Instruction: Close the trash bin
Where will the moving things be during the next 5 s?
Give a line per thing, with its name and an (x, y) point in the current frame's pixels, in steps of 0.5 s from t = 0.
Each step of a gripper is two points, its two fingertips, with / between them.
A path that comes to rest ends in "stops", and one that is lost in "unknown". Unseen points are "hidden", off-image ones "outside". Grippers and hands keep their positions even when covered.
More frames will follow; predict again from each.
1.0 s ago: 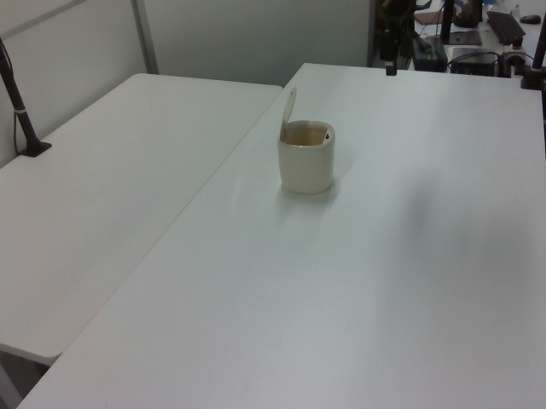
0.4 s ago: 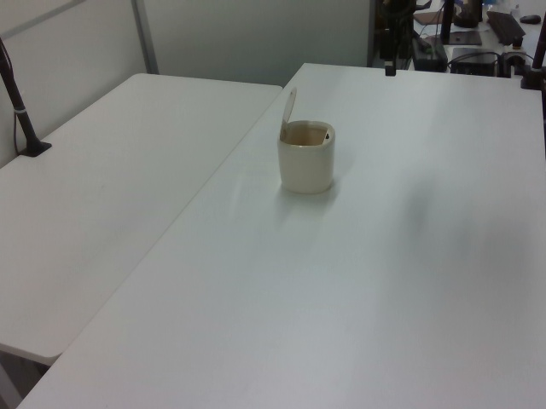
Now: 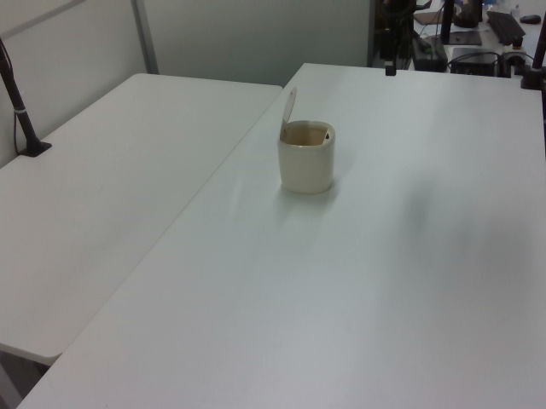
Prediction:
white trash bin lid: (288, 113) (288, 113) (288, 113) (288, 113) (289, 113) (289, 113) (300, 122) (305, 132) stops
gripper: (403, 59)/(390, 75) (401, 64)/(391, 76) (373, 68)/(369, 72) (320, 69)/(319, 70) (278, 80)/(277, 81) (280, 99)/(278, 100) (303, 114)/(302, 115) (316, 134)/(315, 134) (316, 134)/(316, 135) (360, 94)/(352, 102) (399, 69)/(386, 81)

